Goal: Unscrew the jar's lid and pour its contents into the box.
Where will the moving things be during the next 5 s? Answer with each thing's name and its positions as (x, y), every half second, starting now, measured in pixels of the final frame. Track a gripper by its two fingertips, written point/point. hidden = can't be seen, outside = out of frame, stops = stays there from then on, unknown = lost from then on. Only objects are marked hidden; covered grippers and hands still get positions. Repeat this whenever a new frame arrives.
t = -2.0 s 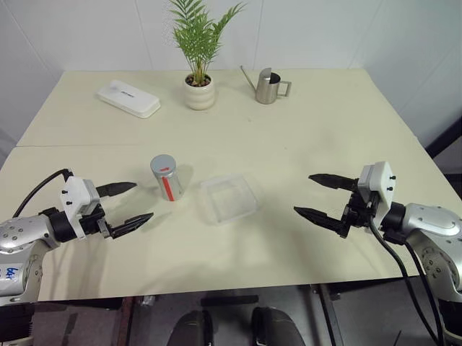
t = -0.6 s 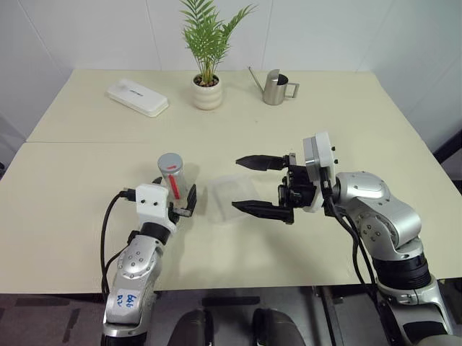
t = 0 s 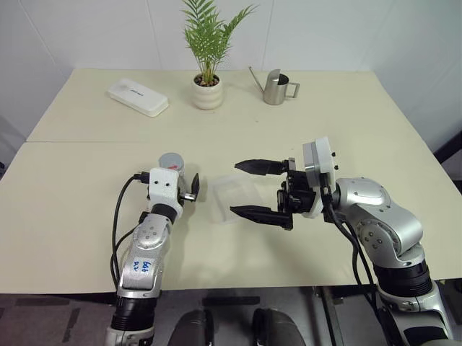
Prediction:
silver jar with red stripe: (174, 180) (172, 182) (174, 166) (196, 173) (203, 177) (205, 180) (215, 180) (208, 177) (201, 173) (201, 172) (199, 168)
grey lid with red arrow: (170, 163) (168, 167) (166, 149) (190, 156) (197, 160) (200, 163) (211, 161) (203, 158) (196, 154) (197, 152) (194, 148)
left gripper: (165, 167)/(198, 172) (160, 170)/(183, 172) (175, 152)/(192, 167) (203, 163)/(213, 181) (210, 167)/(219, 186) (212, 169)/(221, 189) (224, 169)/(230, 195) (216, 165)/(223, 189) (208, 162)/(216, 183) (209, 159)/(218, 180) (208, 156)/(217, 176)
right gripper: (234, 166)/(230, 208) (235, 165)/(230, 206) (218, 141)/(207, 180) (199, 137)/(183, 171) (194, 143)/(180, 173) (193, 149)/(186, 175) (195, 150)/(204, 180) (188, 140)/(188, 174) (180, 130)/(172, 168) (184, 128)/(174, 165) (206, 123)/(199, 158)

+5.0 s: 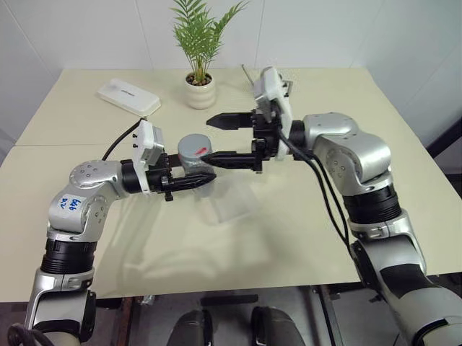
silver jar with red stripe: (199, 168) (198, 168) (201, 170) (203, 171) (201, 170) (200, 169) (199, 169) (199, 169) (198, 169) (191, 168) (190, 159)
grey lid with red arrow: (194, 148) (193, 148) (197, 151) (199, 153) (198, 152) (196, 151) (195, 148) (195, 147) (210, 137) (302, 172) (316, 191)
left gripper: (208, 156)/(217, 176) (207, 156)/(216, 176) (209, 159)/(218, 179) (211, 160)/(219, 180) (210, 159)/(219, 179) (209, 158)/(218, 177) (208, 157)/(217, 176) (209, 157)/(218, 176) (207, 157)/(216, 176) (198, 157)/(208, 175) (198, 149)/(208, 167)
right gripper: (206, 123)/(199, 158) (239, 113)/(235, 148) (204, 123)/(197, 159) (190, 128)/(182, 166) (211, 128)/(205, 164) (231, 129)/(229, 163) (211, 130)/(208, 162) (196, 132)/(191, 159) (201, 125)/(197, 149) (298, 164)/(288, 177) (319, 163)/(303, 182)

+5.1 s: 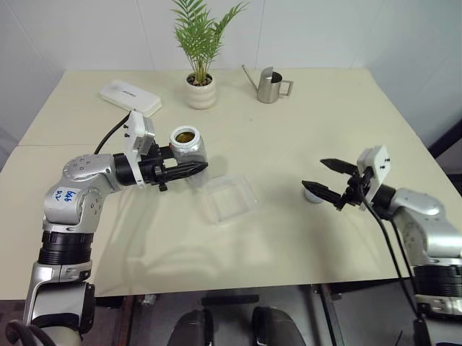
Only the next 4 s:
silver jar with red stripe: (191, 156) (200, 141) (219, 133) (236, 146) (220, 139) (161, 125) (99, 150) (91, 167) (91, 167)
left gripper: (199, 147)/(209, 164) (207, 133)/(216, 143) (222, 127)/(232, 121) (244, 140)/(253, 143) (230, 135)/(234, 134) (167, 124)/(165, 112) (90, 144)/(117, 148) (82, 160)/(117, 164) (59, 198)/(91, 211)
right gripper: (320, 161)/(302, 182) (282, 178)/(272, 211) (283, 180)/(272, 210) (279, 179)/(266, 209) (280, 179)/(267, 208) (283, 182)/(271, 211) (283, 182)/(273, 213) (280, 176)/(271, 208) (282, 156)/(274, 194)

